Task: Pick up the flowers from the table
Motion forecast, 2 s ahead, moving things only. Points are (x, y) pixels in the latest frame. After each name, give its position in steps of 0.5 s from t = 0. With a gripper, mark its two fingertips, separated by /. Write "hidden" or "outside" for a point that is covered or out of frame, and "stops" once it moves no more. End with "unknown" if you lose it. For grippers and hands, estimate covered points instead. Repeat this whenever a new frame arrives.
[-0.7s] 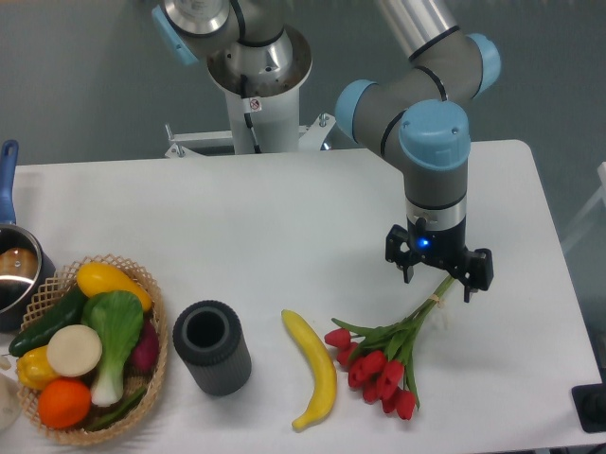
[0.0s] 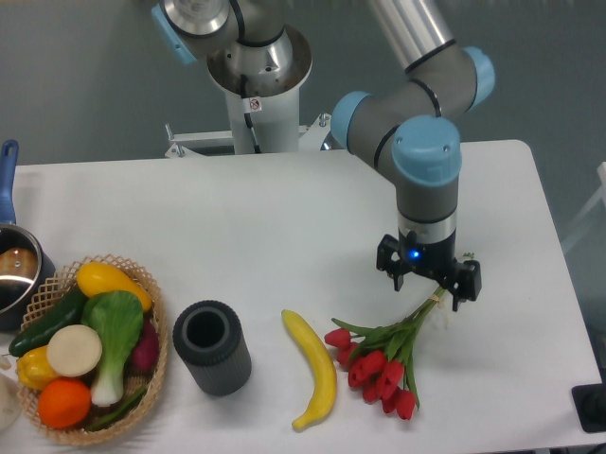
red tulip bouquet: (391, 351) (391, 351) (393, 352) (399, 350) (403, 347)
gripper: (457, 302)/(403, 284) (426, 331)/(379, 308) (430, 350)/(385, 324) (406, 340)/(401, 337) (427, 324)/(427, 324)

